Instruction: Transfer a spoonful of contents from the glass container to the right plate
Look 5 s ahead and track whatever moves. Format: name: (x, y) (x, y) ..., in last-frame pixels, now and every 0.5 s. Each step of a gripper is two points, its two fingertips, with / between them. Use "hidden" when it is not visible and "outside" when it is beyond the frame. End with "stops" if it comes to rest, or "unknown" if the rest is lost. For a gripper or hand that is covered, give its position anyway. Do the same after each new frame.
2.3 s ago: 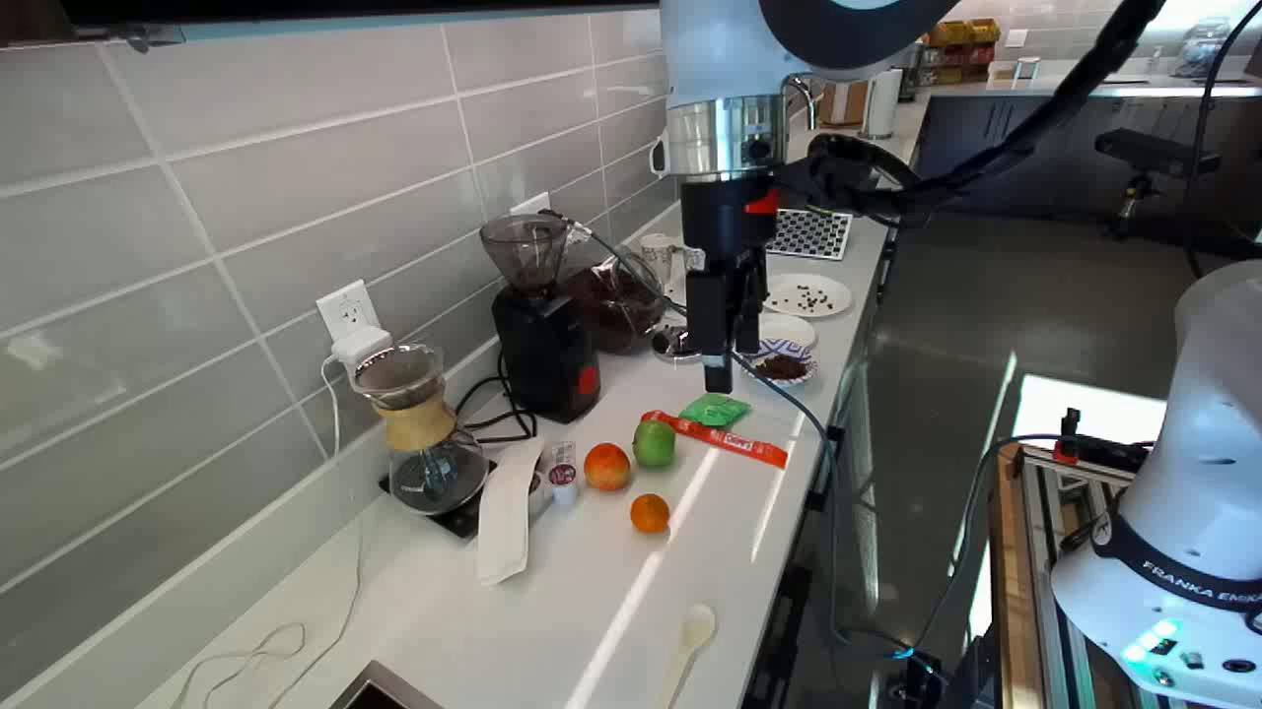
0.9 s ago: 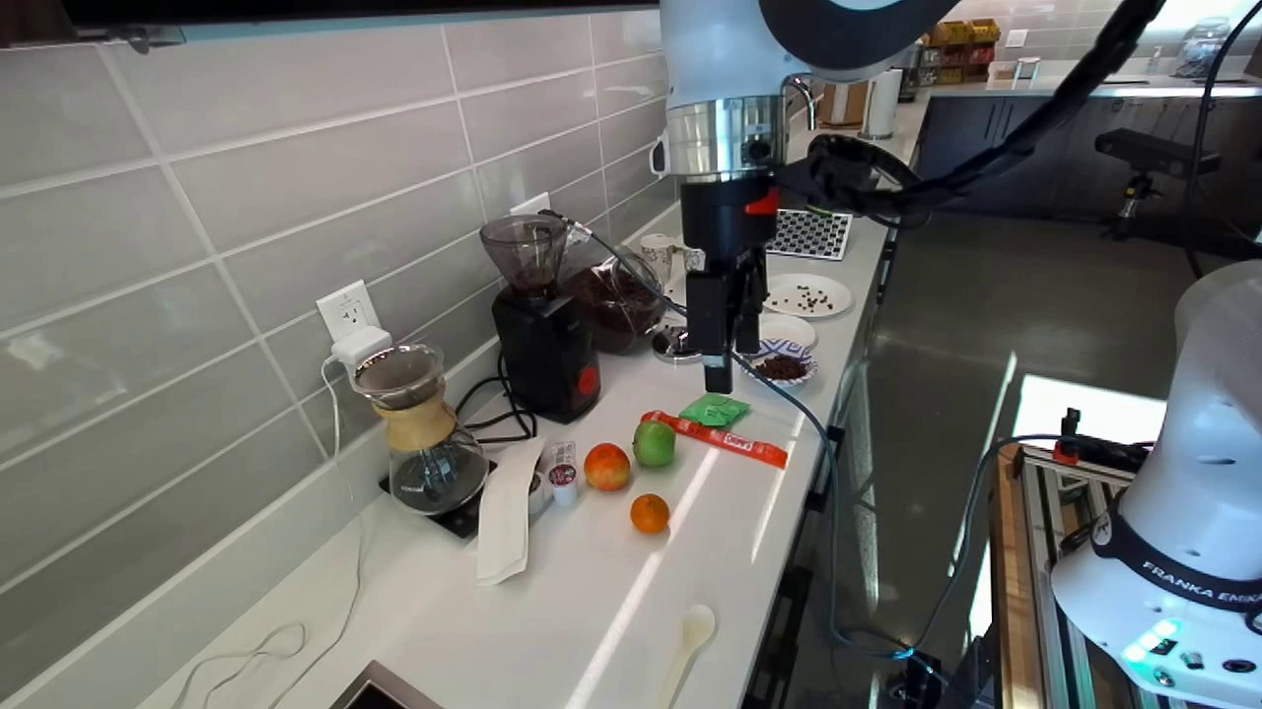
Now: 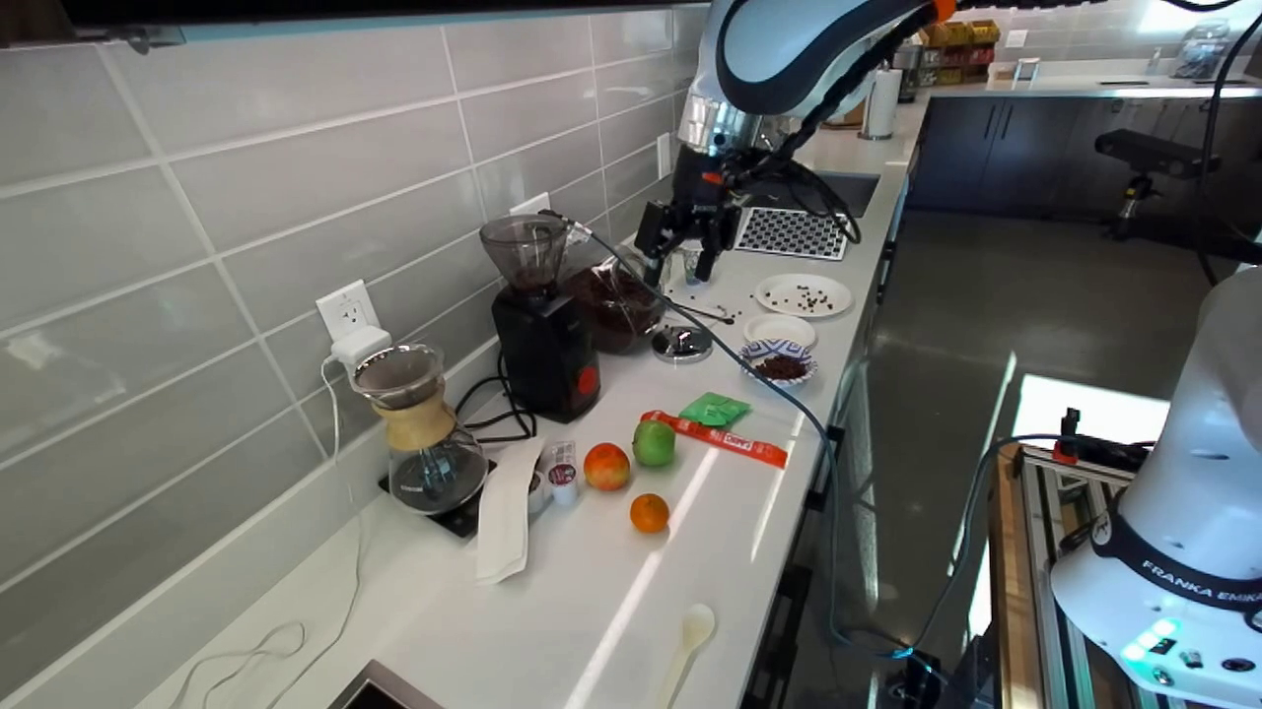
gripper: (699, 279)/(653, 285) (718, 273)/(681, 291) (720, 273)/(683, 291) (720, 273)/(683, 291) (720, 273)/(683, 291) (720, 273)/(683, 291) (720, 273)/(683, 291) (720, 273)/(683, 291) (720, 270)/(683, 287) (738, 259)/(709, 277) (754, 249)/(732, 271)

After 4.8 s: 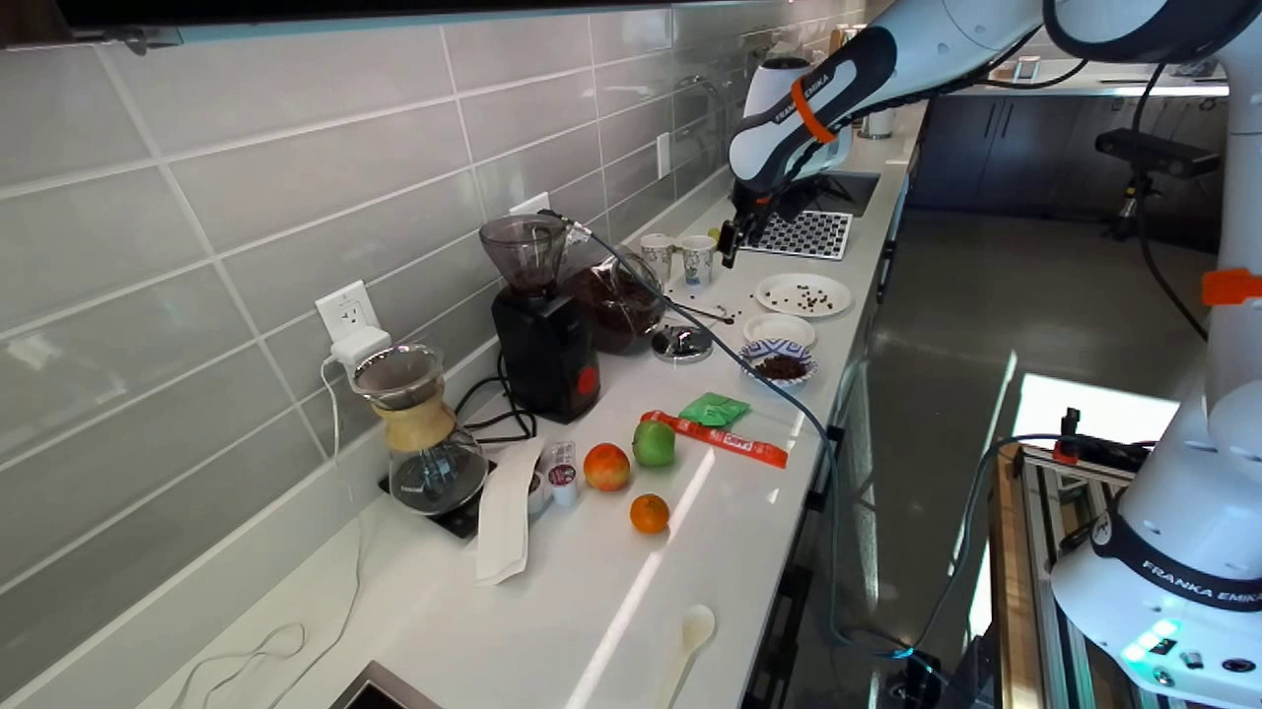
gripper: (752, 245)/(729, 266) (750, 268)/(727, 290) (748, 279)/(725, 299) (740, 285)/(716, 305) (725, 295)/(702, 315) (725, 297)/(703, 316) (716, 303)/(698, 317) (704, 312)/(693, 320) stops

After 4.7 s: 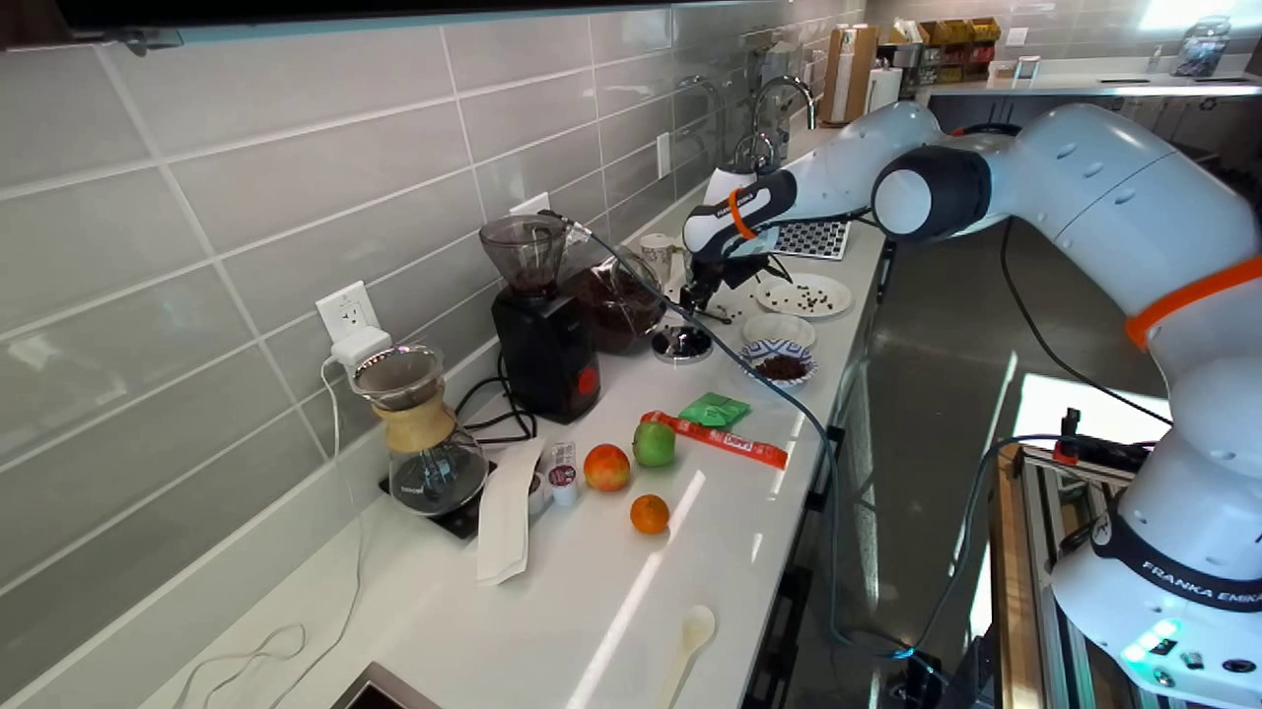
black long-handled spoon: (692, 309) (688, 311) (688, 311) (717, 300) (742, 295) (751, 294) (733, 283) (716, 274) (708, 269) (693, 273) (677, 277)
gripper: (702, 309)/(689, 319) (696, 310)/(691, 315) (695, 312)/(693, 313) (723, 300)/(721, 301) (751, 294)/(749, 296) (770, 292)/(768, 294) (753, 272)/(752, 274) (728, 274)/(728, 275) (720, 267)/(720, 269) (703, 273)/(703, 276) (683, 274)/(683, 277)

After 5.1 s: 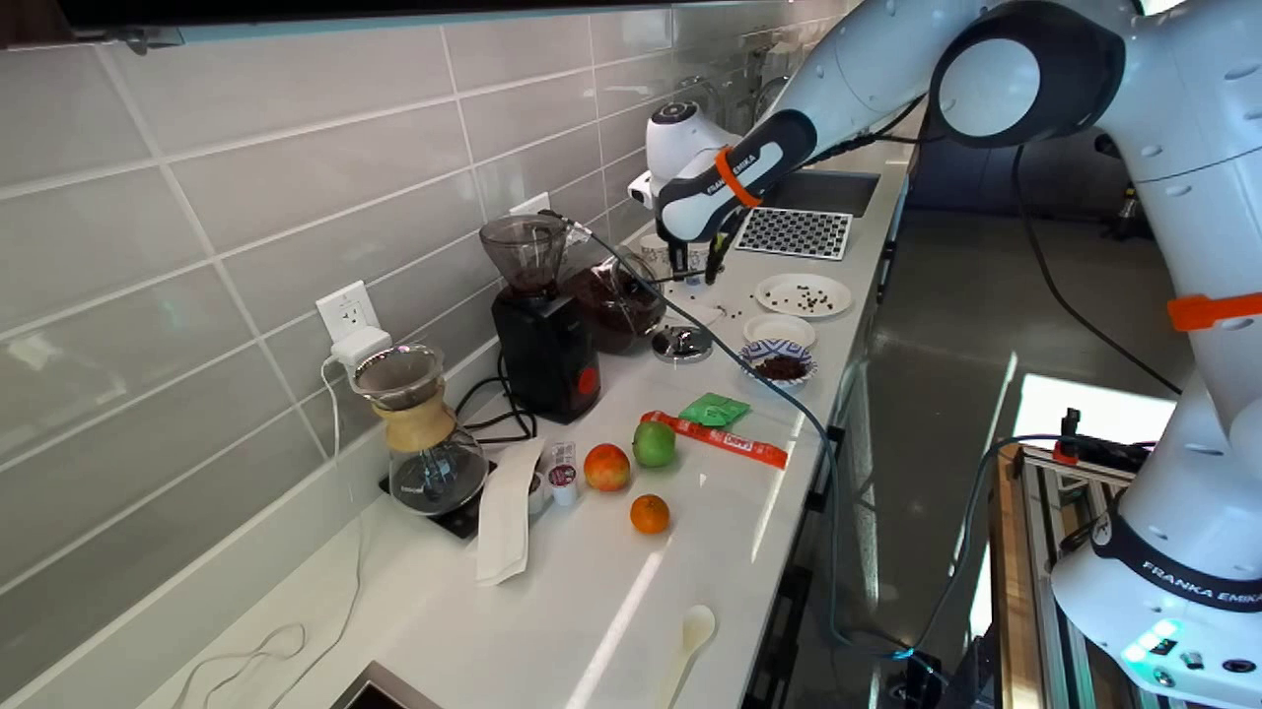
black long-handled spoon: (672, 278) (659, 279) (645, 286) (635, 293) (631, 297) (631, 299) (631, 298) (637, 296) (654, 292) (677, 290) (702, 288)
gripper: (679, 275)/(679, 278) (668, 272)/(668, 275) (655, 277)/(656, 281) (646, 282)/(647, 285) (645, 287)/(645, 291) (645, 292)/(645, 296) (644, 293)/(643, 296) (644, 294)/(643, 297) (656, 291)/(655, 293) (681, 287)/(680, 289) (707, 286)/(706, 288)

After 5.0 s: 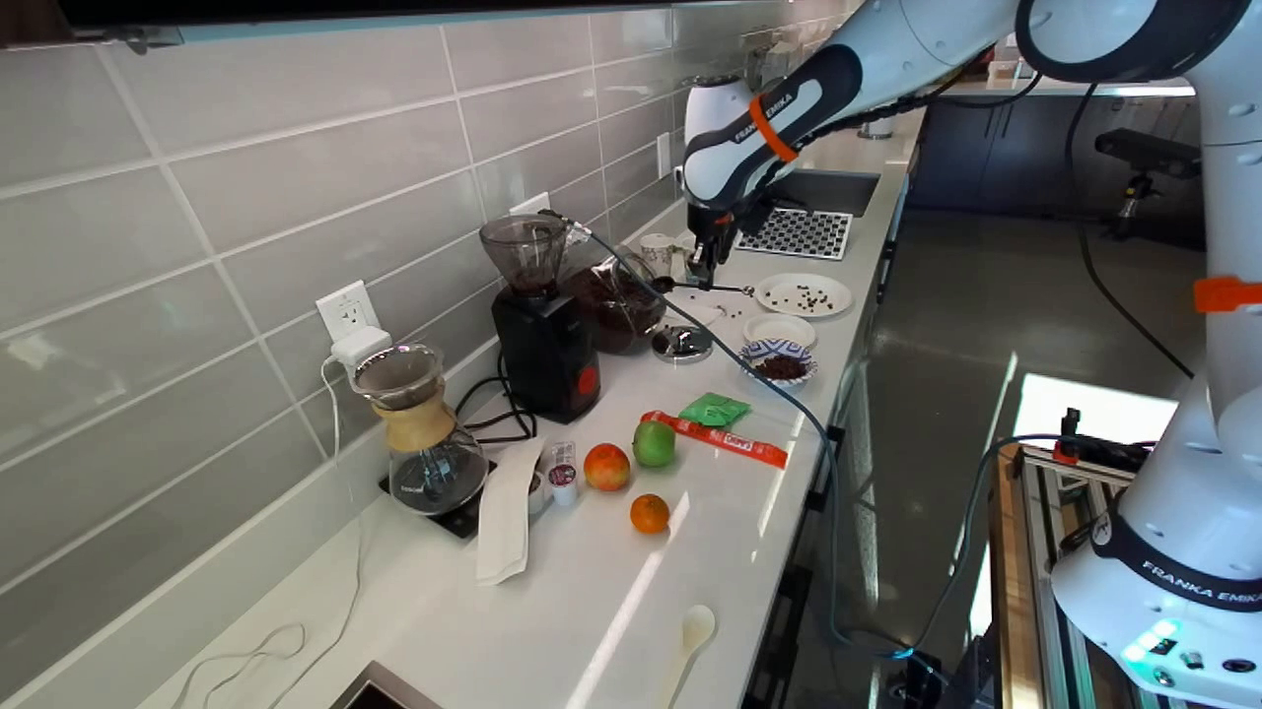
black long-handled spoon: (702, 288) (726, 278) (755, 266) (779, 258) (793, 257) (803, 261) (817, 265) (832, 266) (839, 261) (843, 253) (844, 243)
gripper: (707, 286)/(706, 288) (734, 277)/(732, 279) (762, 265)/(759, 267) (788, 259)/(784, 259) (796, 258)/(793, 258) (802, 268)/(798, 267) (825, 271)/(821, 272) (839, 271)/(835, 273) (848, 264)/(845, 266) (852, 256)/(850, 259) (849, 245)/(847, 248)

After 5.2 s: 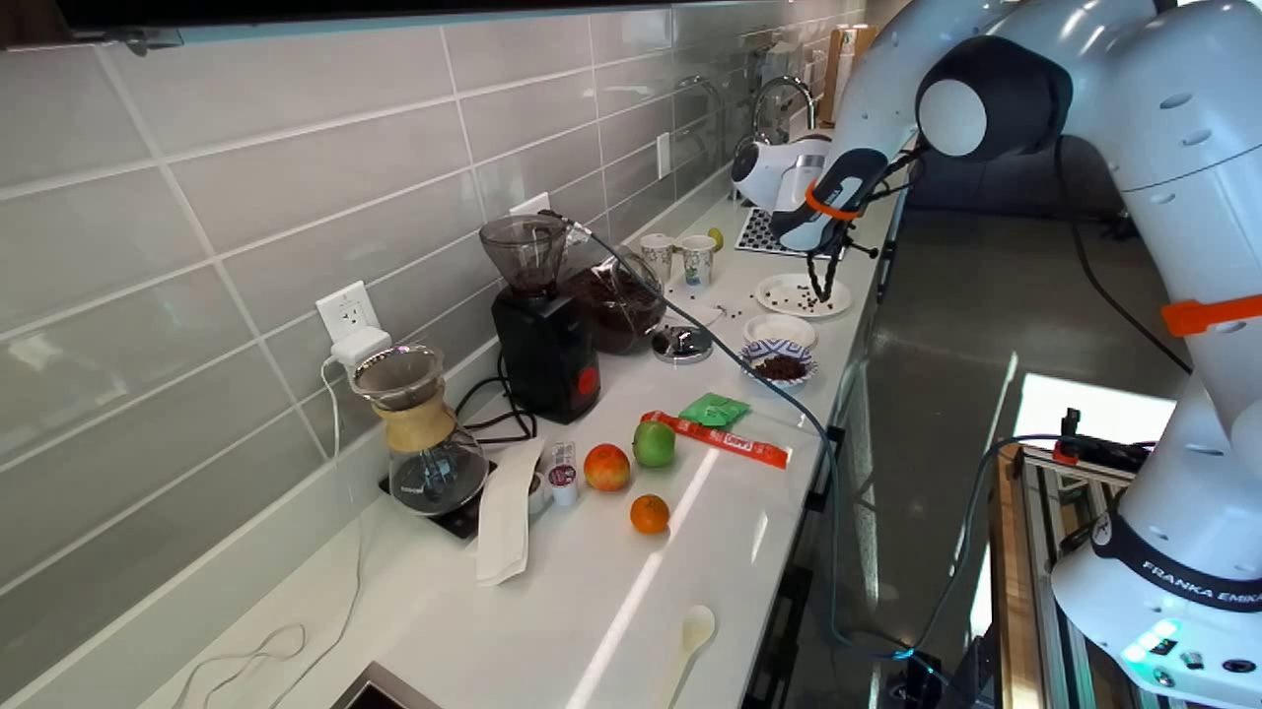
black long-handled spoon: (844, 238) (847, 228) (850, 217) (854, 209) (856, 204) (858, 203) (860, 201) (858, 197) (851, 204) (824, 221) (793, 239)
gripper: (849, 239)/(846, 242) (844, 229)/(842, 232) (854, 219)/(853, 222) (855, 208)/(855, 212) (849, 202)/(850, 205) (848, 198)/(849, 202) (846, 197)/(847, 200) (843, 193)/(845, 196) (841, 208)/(842, 211) (827, 227)/(827, 231) (782, 254)/(780, 257)

